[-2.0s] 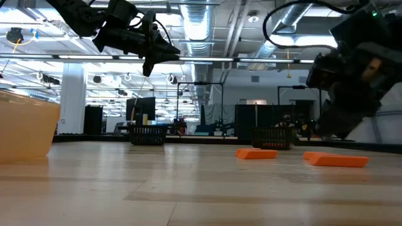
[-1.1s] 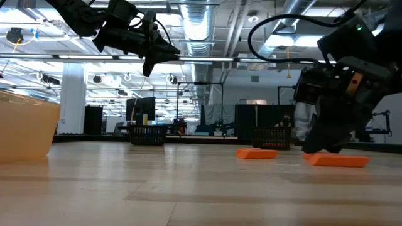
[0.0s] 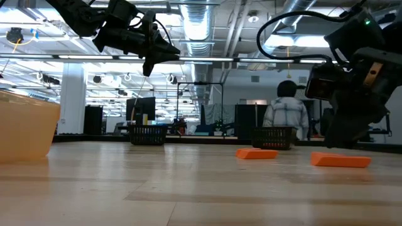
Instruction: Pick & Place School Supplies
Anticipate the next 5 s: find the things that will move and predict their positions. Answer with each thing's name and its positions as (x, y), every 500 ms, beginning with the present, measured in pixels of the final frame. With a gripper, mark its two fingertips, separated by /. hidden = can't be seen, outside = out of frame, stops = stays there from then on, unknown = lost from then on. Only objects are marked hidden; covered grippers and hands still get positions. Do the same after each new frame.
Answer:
orange eraser: (329, 158) (329, 158) (329, 158) (329, 158) (329, 158) (329, 158) (329, 158) (329, 158) (330, 158) (326, 157) (319, 156)
robot's right gripper: (322, 157)/(322, 157) (327, 169)/(327, 169) (337, 174)/(337, 174) (342, 176)/(342, 176) (345, 179)/(345, 179) (342, 177)/(342, 177) (339, 174)/(339, 174) (330, 170)/(330, 170) (342, 173)/(342, 173) (304, 164)/(304, 164) (265, 137)/(265, 137)

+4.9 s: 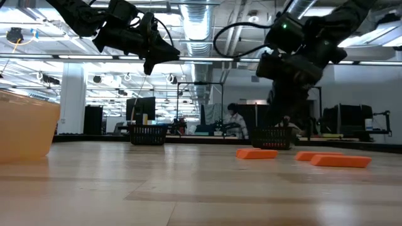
orange eraser: (319, 156) (320, 157) (320, 157) (320, 157) (320, 157) (307, 152) (304, 151) stops
robot's left gripper: (179, 57)/(180, 54) (178, 61)/(179, 58) (178, 62)/(179, 58) (178, 62)/(179, 58) (178, 62)/(179, 59) (178, 62)/(179, 59) (177, 63)/(178, 60) stops
robot's right gripper: (261, 132)/(261, 132) (293, 160)/(293, 160) (285, 147)/(285, 147) (307, 148)/(307, 148) (312, 165)/(312, 165) (283, 170)/(283, 170) (273, 166)/(273, 166) (248, 110)/(248, 110) (283, 100)/(280, 111) (301, 121)/(291, 136) (300, 142)/(291, 155)

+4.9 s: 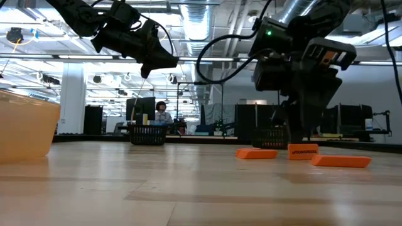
orange eraser: (303, 151) (303, 151) (303, 151) (302, 152) (299, 153) (297, 154) (296, 154) (296, 154) (296, 154) (294, 153) (290, 151)
robot's right gripper: (303, 142)/(293, 155) (297, 143)/(289, 155) (301, 142)/(294, 155) (290, 119)/(284, 134) (297, 138)/(291, 149) (292, 149)/(291, 149) (287, 147)/(287, 147) (287, 149)/(287, 149) (294, 158)/(294, 158) (284, 165)/(284, 165) (274, 163)/(274, 163)

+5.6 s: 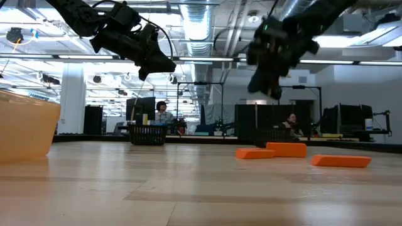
orange eraser: (286, 149) (286, 149) (286, 149) (286, 149) (286, 149) (286, 149) (286, 149) (270, 135) (261, 110) (270, 109) (272, 130)
robot's right gripper: (247, 97)/(248, 99) (268, 80)/(267, 88) (274, 107)/(272, 113) (285, 131)/(283, 136) (276, 138)/(275, 143) (284, 153)/(283, 157) (286, 163)/(286, 167) (280, 162)/(280, 163) (249, 103)/(250, 103) (269, 117)/(270, 117) (274, 137)/(276, 138)

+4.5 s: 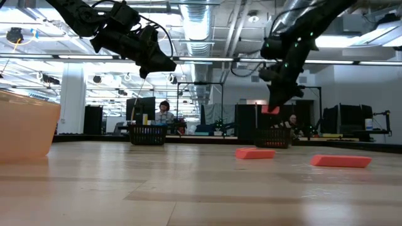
orange eraser: (270, 109) (272, 130) (274, 142) stops
robot's left gripper: (175, 69)/(176, 67) (175, 69)/(176, 67) (176, 68)/(177, 65) (193, 54)/(193, 49) (212, 84)/(212, 83) (238, 86)/(238, 85) (236, 141)/(236, 141) (243, 130)/(243, 130) (241, 145)/(241, 145) (257, 134)/(257, 134) (254, 147)/(254, 147)
robot's right gripper: (269, 117)/(270, 117) (274, 137)/(276, 138) (258, 120)/(267, 126) (228, 56)/(228, 57) (228, 26)/(228, 26) (259, 4)/(259, 4) (268, 3)/(268, 3) stops

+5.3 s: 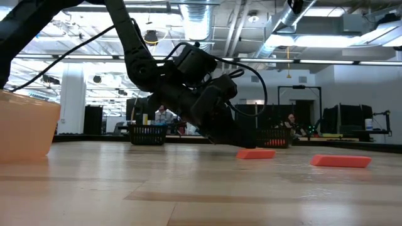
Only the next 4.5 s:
robot's left gripper: (251, 152)/(251, 152) (242, 160)/(242, 160) (236, 165)/(236, 165) (230, 170)/(230, 169) (243, 137)/(243, 137) (247, 142)/(247, 142) (245, 154)/(245, 154) (238, 165)/(238, 165) (234, 167)/(234, 167) (232, 166)/(232, 166)

